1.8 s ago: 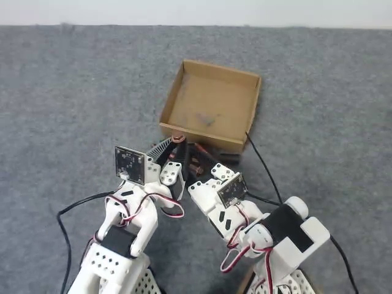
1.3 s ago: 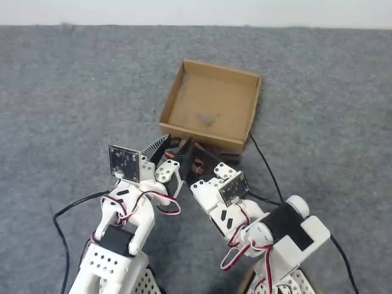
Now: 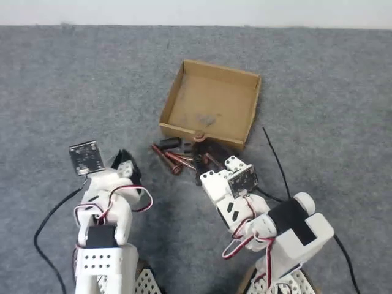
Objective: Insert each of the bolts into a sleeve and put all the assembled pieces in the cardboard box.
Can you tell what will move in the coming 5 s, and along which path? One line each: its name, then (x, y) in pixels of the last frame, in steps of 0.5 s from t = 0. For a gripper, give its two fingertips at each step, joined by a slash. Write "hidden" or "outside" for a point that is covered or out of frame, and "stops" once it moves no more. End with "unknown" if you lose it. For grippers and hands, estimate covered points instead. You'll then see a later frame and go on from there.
copper bolt: (200, 146) (219, 113) (228, 101) (230, 103) (232, 107) (232, 115) (228, 120) (226, 123) stops
black sleeve: (200, 144) (219, 112) hidden hidden hidden hidden hidden (224, 119) stops
left gripper: (121, 151)/(125, 150) (122, 160)/(125, 159) (122, 164)/(126, 163) stops
right gripper: (194, 145)/(206, 141) (212, 111)/(227, 107) (220, 98)/(235, 95) (223, 101)/(237, 98) (226, 105)/(239, 102) (227, 109)/(241, 107) (229, 100)/(248, 99) (239, 97)/(259, 95) (249, 118)/(269, 116) (253, 155)/(272, 152) (232, 187)/(247, 177)

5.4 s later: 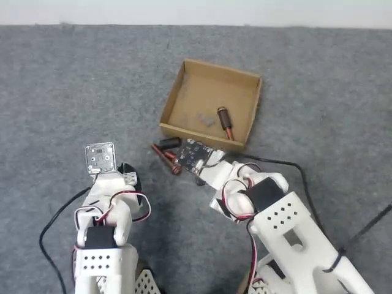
black sleeve: (207, 178) hidden hidden hidden hidden (207, 178) hidden (264, 173) (294, 179) stops
left gripper: (122, 164)/(126, 163) (122, 164)/(126, 163) (122, 164)/(126, 163) (122, 164)/(126, 163) (122, 164)/(126, 163) (122, 163)/(125, 162) (121, 160)/(125, 160) (120, 161)/(125, 160) (118, 164)/(123, 164) (134, 160)/(139, 160) (159, 158)/(167, 159)
right gripper: (217, 190)/(225, 174) (210, 189)/(216, 171) (209, 189)/(212, 170) (208, 188)/(208, 169) (208, 185)/(207, 171) (210, 182)/(211, 172) (215, 178)/(222, 169) (264, 178)/(269, 168) (293, 184)/(296, 174) stops

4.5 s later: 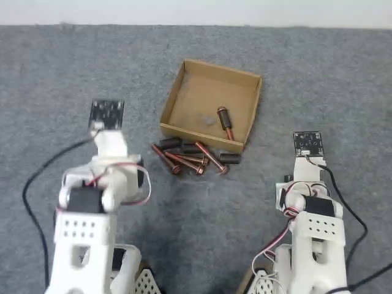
copper bolt: (167, 159) (167, 159) (167, 159) (166, 159) (161, 165) (156, 173) (153, 179) stops
copper bolt: (185, 163) (185, 163) (185, 163) (185, 163) (185, 165) (185, 168) stops
left gripper: (134, 160)/(139, 160) (159, 158)/(167, 159) (162, 153)/(174, 154) (157, 150)/(169, 153) (155, 153)/(167, 158) (153, 158)/(165, 164) (153, 161)/(164, 168) (149, 162)/(159, 169) (142, 167)/(152, 175) stops

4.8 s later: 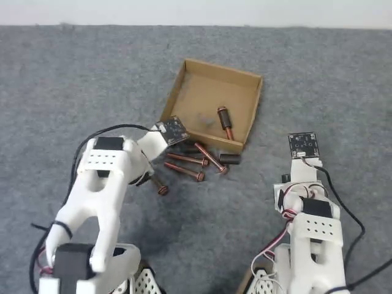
copper bolt: (153, 179) hidden hidden hidden (165, 164) (165, 164) (167, 161) (170, 157) (174, 159) stops
copper bolt: (184, 171) (185, 169) (186, 168) (187, 166) (187, 166) (187, 166) (187, 165) (189, 164) (190, 164) (190, 163) (187, 162)
left gripper: (140, 168)/(148, 177) (147, 169)/(156, 177) (154, 169)/(164, 178) (162, 170)/(172, 178) (151, 157)/(160, 164) (148, 157)/(156, 166) (150, 158)/(159, 167) (153, 155)/(162, 164) (163, 156)/(171, 166) (168, 157)/(175, 168) (168, 158)/(177, 167)

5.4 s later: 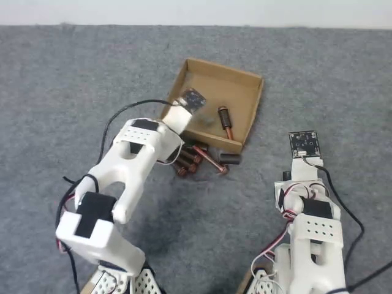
copper bolt: (171, 161) (170, 162) (164, 172) (158, 182) (155, 193) (154, 197) hidden hidden hidden hidden hidden
left gripper: (162, 153)/(172, 162) (159, 156)/(170, 164) (152, 161)/(163, 169) (143, 168)/(154, 175) (131, 178)/(142, 185) (129, 183)/(139, 191) (148, 193)/(155, 205) (158, 193)/(167, 204) (161, 189)/(172, 198) (164, 184)/(174, 193) (161, 187)/(172, 196)

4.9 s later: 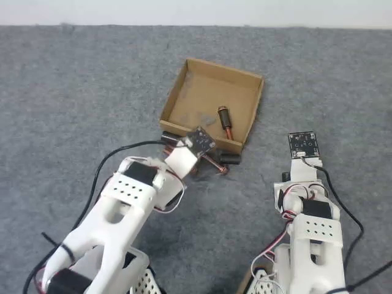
black sleeve: (293, 176) (293, 176) (293, 176) (293, 176) (293, 176) (293, 176) (293, 176) (293, 176) (293, 176) (293, 176) (295, 162)
copper bolt: hidden hidden hidden hidden hidden hidden (151, 171) (152, 170) (153, 169) (138, 173) (118, 181)
left gripper: (162, 185)/(173, 194) (160, 192)/(170, 201) (163, 188)/(175, 196) (162, 170)/(176, 177) (157, 165)/(172, 172) (154, 163)/(169, 170) (151, 161)/(167, 168) (152, 160)/(164, 165) (154, 160)/(162, 164) (136, 164)/(144, 165) (113, 172)/(121, 171)
right gripper: (292, 182)/(295, 171) (292, 182)/(295, 171) (292, 182)/(295, 171) (292, 182)/(295, 171) (292, 182)/(295, 171) (292, 182)/(295, 171) (292, 182)/(295, 171) (292, 182)/(295, 171) (292, 182)/(295, 171) (292, 182)/(295, 171) (293, 168)/(298, 159)

